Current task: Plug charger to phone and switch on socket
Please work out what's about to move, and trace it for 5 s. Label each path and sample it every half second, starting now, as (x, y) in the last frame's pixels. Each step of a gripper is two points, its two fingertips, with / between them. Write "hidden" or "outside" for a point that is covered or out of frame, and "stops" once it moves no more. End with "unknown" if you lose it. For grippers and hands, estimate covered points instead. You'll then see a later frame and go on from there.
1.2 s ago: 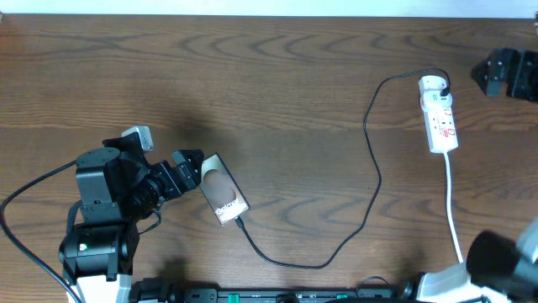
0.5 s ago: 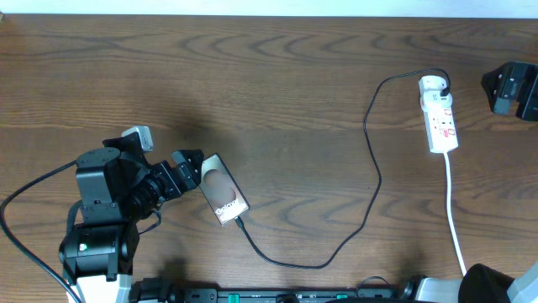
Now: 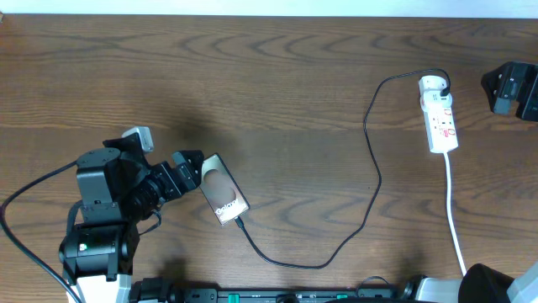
robot's left gripper: (169, 168)/(203, 156) (159, 193)/(197, 181) (130, 171)/(171, 165) (109, 174)/(148, 160) (116, 185)/(154, 168) (129, 177)/(174, 172) (137, 175)/(183, 174) stops
robot's right gripper: (486, 79)/outside (486, 79)/outside (486, 80)/outside (486, 80)/outside (486, 80)/outside (486, 80)/outside (486, 80)/outside (486, 80)/outside (486, 80)/outside (486, 80)/outside (498, 122)/outside

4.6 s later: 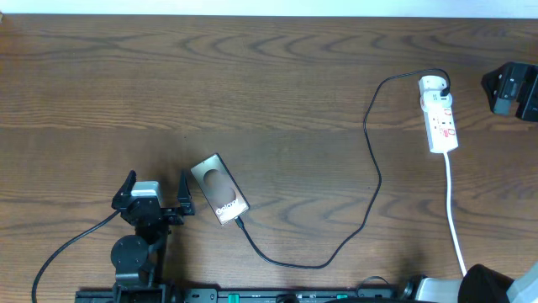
robot's right gripper: (486, 80)/outside (498, 146)/outside (503, 175)/outside (427, 141)/(511, 110) (387, 162)/(442, 140) (387, 170)/(435, 164) (392, 171)/(437, 172) stops

